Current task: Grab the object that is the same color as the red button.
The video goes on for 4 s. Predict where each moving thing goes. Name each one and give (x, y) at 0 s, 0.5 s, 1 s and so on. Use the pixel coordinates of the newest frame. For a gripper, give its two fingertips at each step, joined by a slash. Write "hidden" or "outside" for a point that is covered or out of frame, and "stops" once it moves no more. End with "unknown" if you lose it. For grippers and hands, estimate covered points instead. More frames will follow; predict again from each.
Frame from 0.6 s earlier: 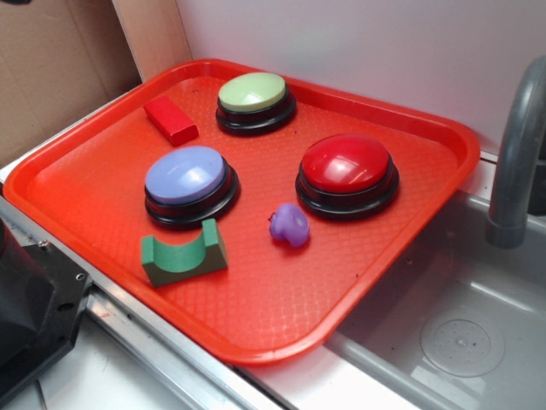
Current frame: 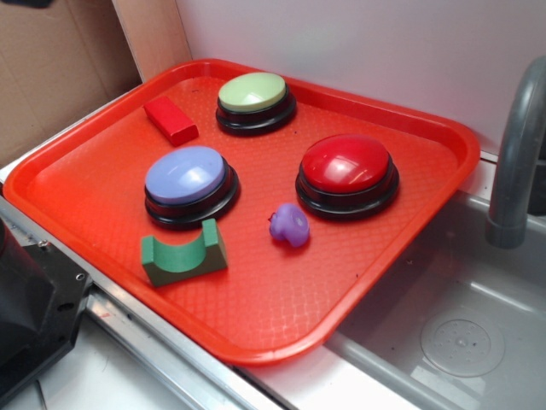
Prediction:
red rectangular block: (171, 120) (171, 120) (171, 120) (171, 120) (171, 120) (174, 120) (177, 119) (182, 106) (185, 98)
robot's right gripper: outside/(51, 7) (69, 26)/(147, 25) (125, 48)/(191, 29) (147, 84)/(198, 55) (151, 117)/(196, 89) (157, 137)/(198, 109) (162, 133)/(193, 111) (169, 131)/(201, 112) (184, 98)/(226, 88)

